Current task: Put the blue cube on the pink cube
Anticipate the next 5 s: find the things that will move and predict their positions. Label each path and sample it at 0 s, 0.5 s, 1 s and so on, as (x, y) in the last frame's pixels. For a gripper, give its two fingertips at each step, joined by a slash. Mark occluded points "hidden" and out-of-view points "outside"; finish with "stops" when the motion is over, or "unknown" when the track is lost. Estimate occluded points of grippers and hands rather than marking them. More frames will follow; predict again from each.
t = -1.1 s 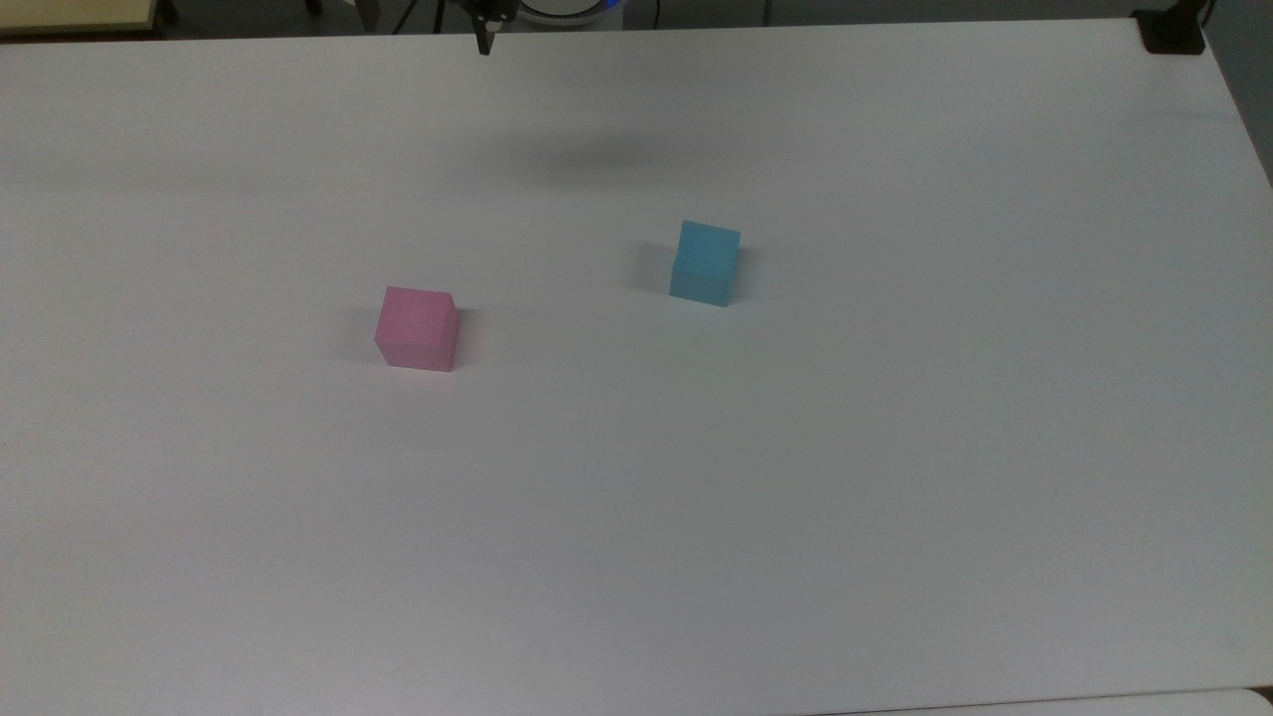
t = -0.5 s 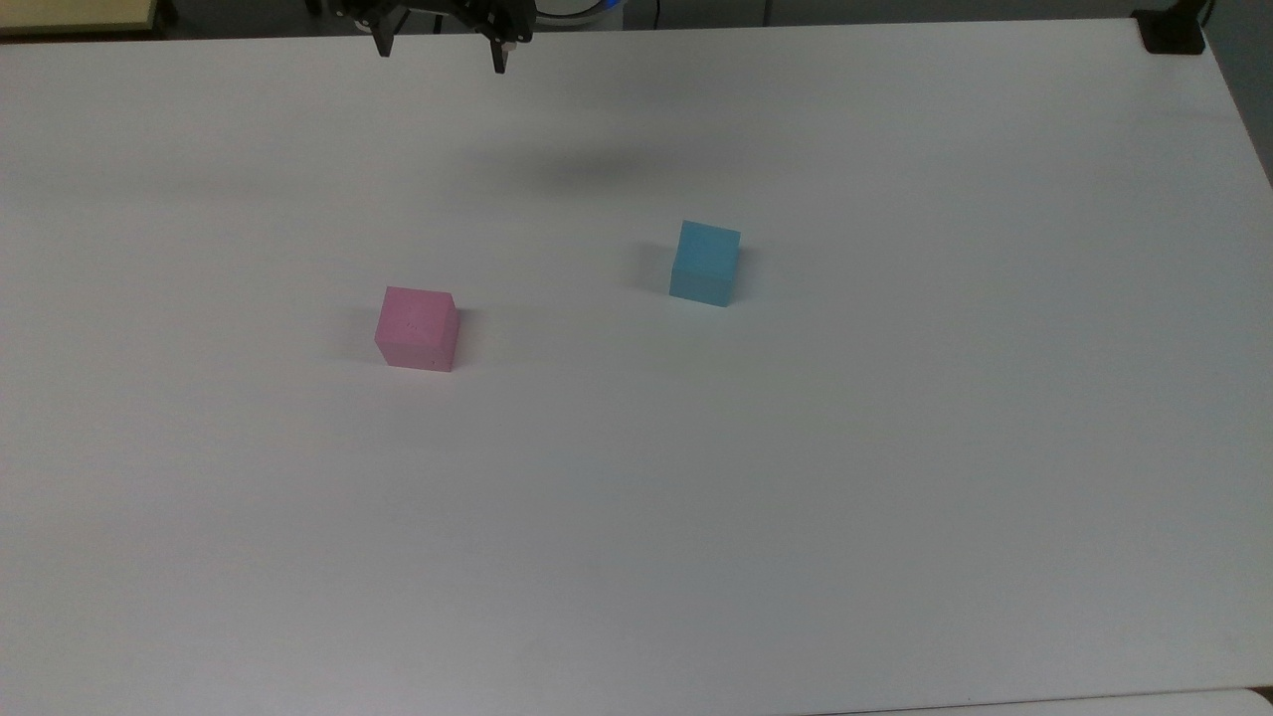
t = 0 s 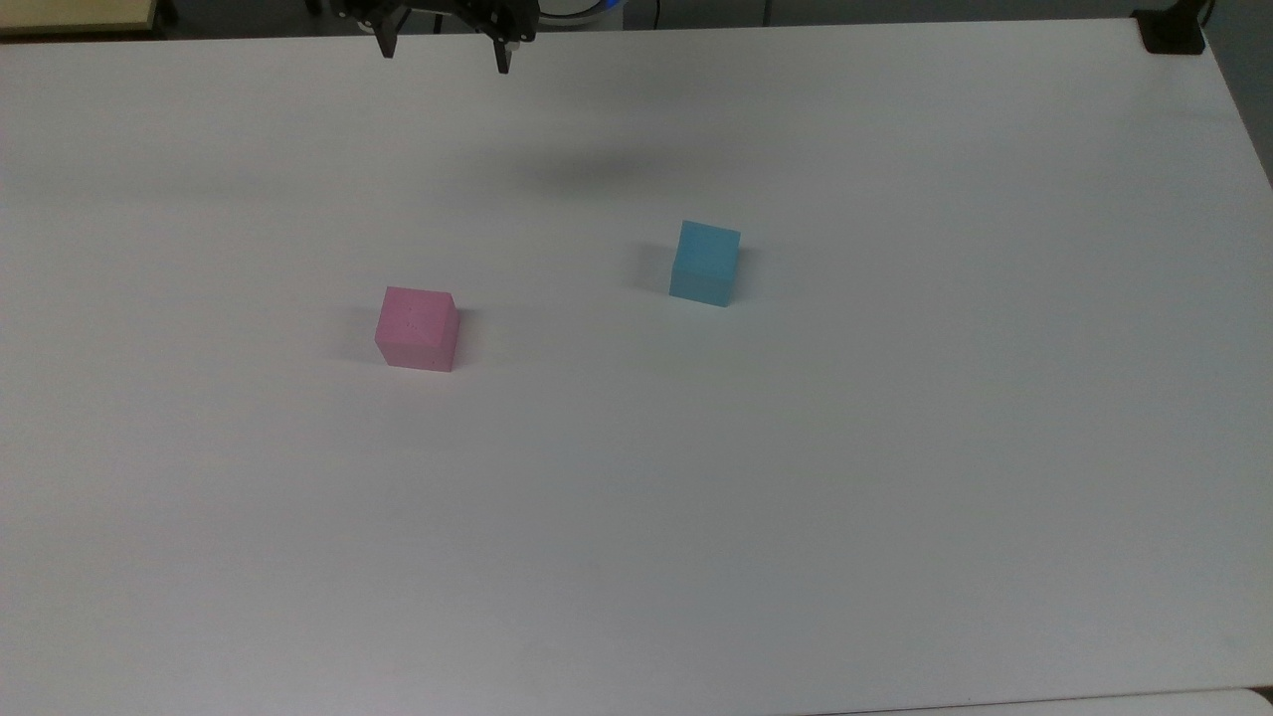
blue cube: (704, 263) (704, 263) (704, 263) (704, 263) (704, 262) (688, 252) (526, 185) (416, 208) (385, 280) (395, 297) (404, 302)
black two-finger robot gripper: (388, 58)/(503, 74) (447, 97)/(560, 107) (596, 191)/(701, 195) (666, 247)/(759, 253) (663, 260)/(749, 266) (655, 249)/(720, 254) (489, 179)/(566, 186) (376, 201)/(455, 211) (345, 274)/(420, 284) (352, 291)/(436, 300) (352, 294)/(455, 302)

